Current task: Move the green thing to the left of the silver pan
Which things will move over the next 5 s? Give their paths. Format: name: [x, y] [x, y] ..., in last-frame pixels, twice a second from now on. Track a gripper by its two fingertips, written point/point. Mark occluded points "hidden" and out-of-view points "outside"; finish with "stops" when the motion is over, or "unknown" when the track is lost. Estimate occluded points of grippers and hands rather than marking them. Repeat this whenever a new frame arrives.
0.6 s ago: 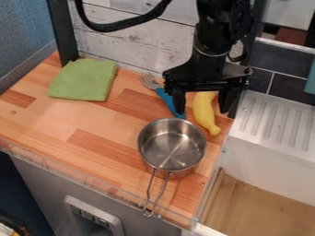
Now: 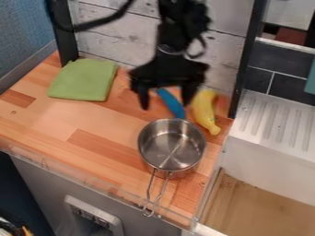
green cloth: [84, 80] [84, 80] [84, 80] [84, 80] [84, 80] [79, 81] [61, 90] [44, 103] [45, 115] [53, 126] [70, 135]
black robot gripper: [145, 109]/[186, 105] [126, 96]/[162, 91] [107, 84]/[138, 78] [92, 80]/[121, 74] [79, 85]/[106, 79] [73, 91]/[99, 81] [55, 101]/[81, 87] [38, 113]/[65, 99] [39, 126]/[67, 112] [45, 137]/[76, 123] [60, 140]/[93, 125]

